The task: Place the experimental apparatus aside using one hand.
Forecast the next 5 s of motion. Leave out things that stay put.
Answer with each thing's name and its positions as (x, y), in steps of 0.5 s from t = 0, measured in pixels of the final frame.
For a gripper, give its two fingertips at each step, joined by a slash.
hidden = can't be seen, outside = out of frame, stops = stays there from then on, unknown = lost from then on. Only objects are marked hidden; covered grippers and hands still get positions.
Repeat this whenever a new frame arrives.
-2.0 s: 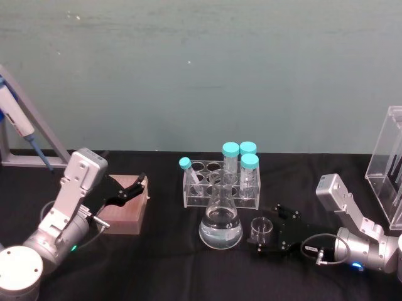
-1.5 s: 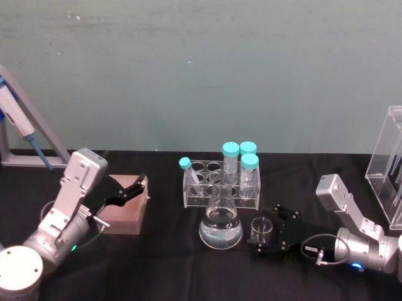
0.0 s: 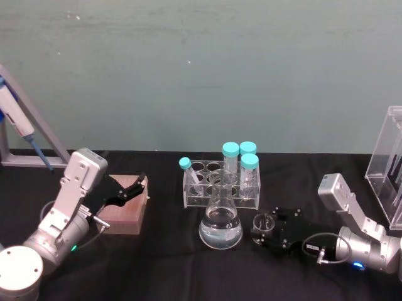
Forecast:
small glass beaker: (263, 229) (280, 205) (295, 183) (306, 171) (319, 163) (331, 160) (339, 162) (346, 165) (348, 169) stops
robot's right gripper: (255, 232)/(263, 215) (264, 215)/(275, 199) (288, 182)/(301, 170) (297, 169)/(312, 159) (310, 160)/(327, 153) (327, 155)/(345, 151) (332, 157)/(351, 153) (339, 161)/(359, 158) (341, 165)/(361, 162) stops

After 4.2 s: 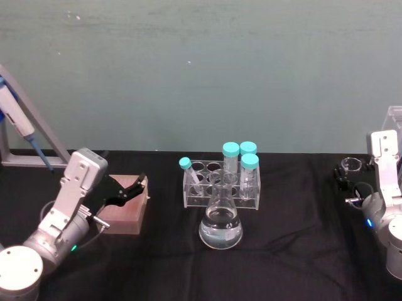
robot's right gripper: (342, 167)/(361, 163) (342, 167)/(361, 164) (342, 168)/(361, 166) (341, 169)/(361, 167) (341, 169)/(361, 167) (338, 169)/(364, 166) (334, 170)/(369, 166) (333, 169)/(369, 164) (327, 157)/(363, 149) (316, 149)/(352, 138) (300, 160)/(333, 144)

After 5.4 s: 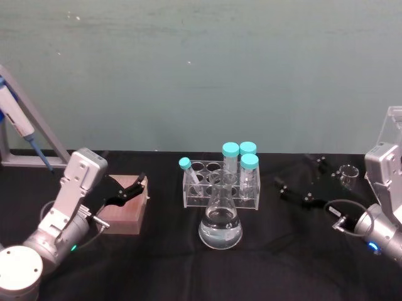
robot's right gripper: (278, 181)/(307, 159) (259, 205)/(281, 178) (248, 216)/(267, 187) (242, 215)/(260, 185) (235, 212)/(251, 181) (227, 210)/(243, 179) (221, 207)/(236, 177) (216, 202)/(231, 173) (212, 200)/(228, 172) stops

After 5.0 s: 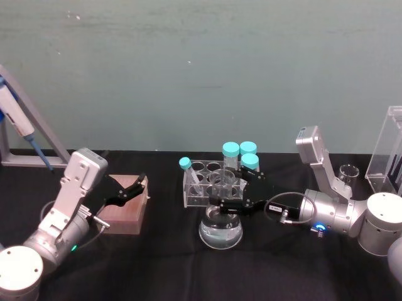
conical flask with clear liquid: (221, 214) (221, 214) (222, 213) (225, 210) (228, 208) (239, 204) (257, 202) (278, 198) (297, 194) (316, 191) (330, 190)
robot's right gripper: (212, 198)/(228, 172) (215, 192)/(224, 177) (216, 191)/(223, 179) (216, 192)/(224, 179) (222, 187)/(230, 174) (235, 182)/(244, 170) (253, 179)/(263, 168) (275, 174)/(287, 164) (294, 169)/(307, 161) (317, 164)/(332, 157) (328, 164)/(343, 159)

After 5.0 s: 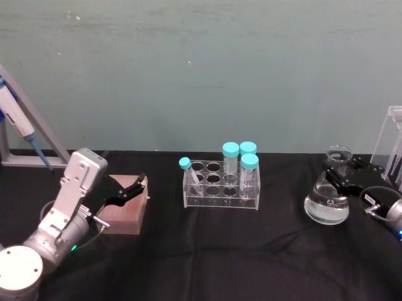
conical flask with clear liquid: (330, 190) (338, 191) (345, 191) (350, 193) (353, 193) (353, 193) (355, 195) stops
robot's right gripper: (328, 164)/(343, 159) (336, 165)/(351, 160) (344, 164)/(360, 160) (348, 166)/(363, 162) (351, 167)/(367, 162) (351, 166)/(367, 162) (353, 169)/(369, 164) (353, 169)/(369, 165) (353, 170)/(369, 165) (347, 172)/(374, 164) (343, 173)/(378, 163)

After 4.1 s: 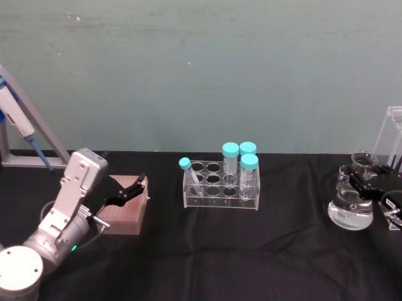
robot's right gripper: (353, 170)/(369, 165) (346, 172)/(375, 164) (343, 173)/(378, 163) (342, 168)/(378, 157) (347, 158)/(384, 146) (351, 145)/(391, 131) (345, 141)/(384, 123) (337, 155)/(372, 133) (342, 182)/(374, 162) (348, 211)/(380, 191) (352, 235)/(383, 215)

